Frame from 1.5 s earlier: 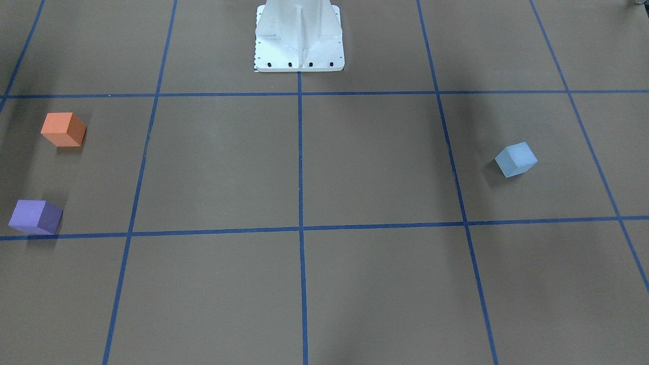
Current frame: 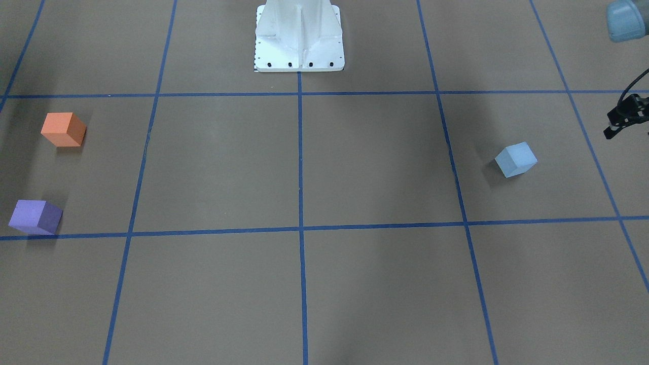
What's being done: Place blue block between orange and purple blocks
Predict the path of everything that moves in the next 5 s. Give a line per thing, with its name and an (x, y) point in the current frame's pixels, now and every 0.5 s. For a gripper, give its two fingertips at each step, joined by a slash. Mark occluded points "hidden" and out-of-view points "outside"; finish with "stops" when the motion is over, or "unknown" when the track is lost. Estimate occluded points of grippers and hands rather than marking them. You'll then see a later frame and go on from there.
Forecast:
light blue block: (516, 159) (516, 159) (516, 159) (516, 159) (506, 159) (483, 157) (460, 156) (392, 160) (306, 168) (300, 176) (299, 176)
robot's left gripper: (644, 136)/(603, 134) (569, 144)/(536, 151) (540, 148)/(508, 156) (533, 153)/(502, 160) (525, 155)/(503, 161) (508, 154)/(488, 158) (440, 146)/(420, 150) (353, 149)/(332, 152) (314, 170)/(293, 172) (309, 176)/(290, 177) (313, 175)/(288, 177)

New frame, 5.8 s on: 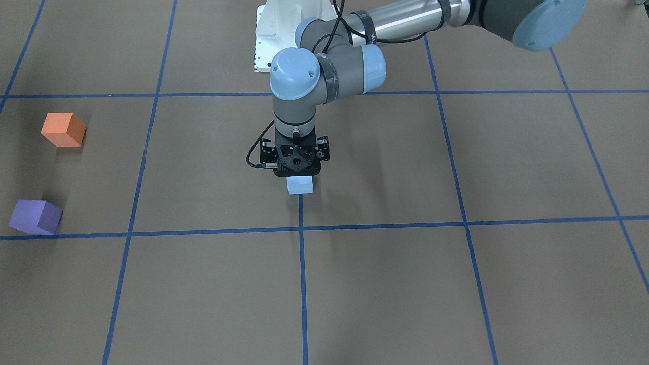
light blue block: (299, 176) (299, 176) (299, 176) (299, 176) (299, 176) (299, 176) (294, 174) (272, 165) (251, 156) (171, 156) (72, 158)
robot's left gripper: (318, 167)/(281, 169) (392, 154)/(351, 155) (504, 141)/(461, 139) (613, 132)/(564, 126) outside/(602, 123) stops
robot's right gripper: outside outside (174, 114)/(120, 117) (263, 143)/(220, 146) (305, 166)/(267, 169) (315, 175)/(279, 178) (314, 178)/(280, 180) (310, 179)/(289, 181) (286, 162)/(261, 163) (165, 140)/(138, 140) (78, 155)/(53, 156)

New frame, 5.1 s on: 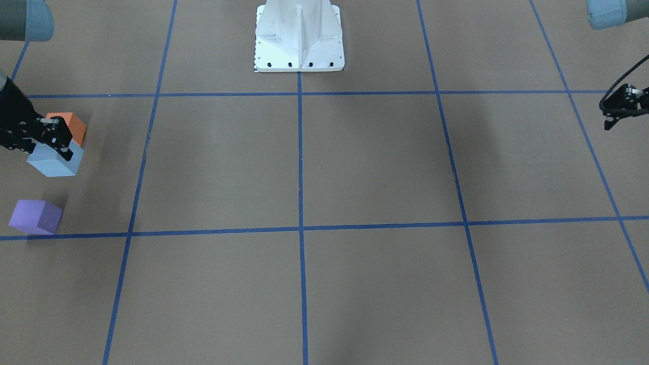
light blue block: (56, 158) (54, 162) (53, 166) (52, 169) stops
robot's left gripper: outside/(604, 125) outside/(603, 125) outside/(603, 125) outside/(603, 125) outside/(603, 125) outside/(603, 125) outside/(603, 123) outside/(618, 117) outside outside outside
robot's right gripper: (71, 157)/(47, 159) (56, 170)/(33, 170) (53, 174)/(30, 174) (64, 172)/(42, 172) (64, 172)/(43, 172) (65, 172)/(30, 172) (62, 170)/(22, 171) outside outside outside outside

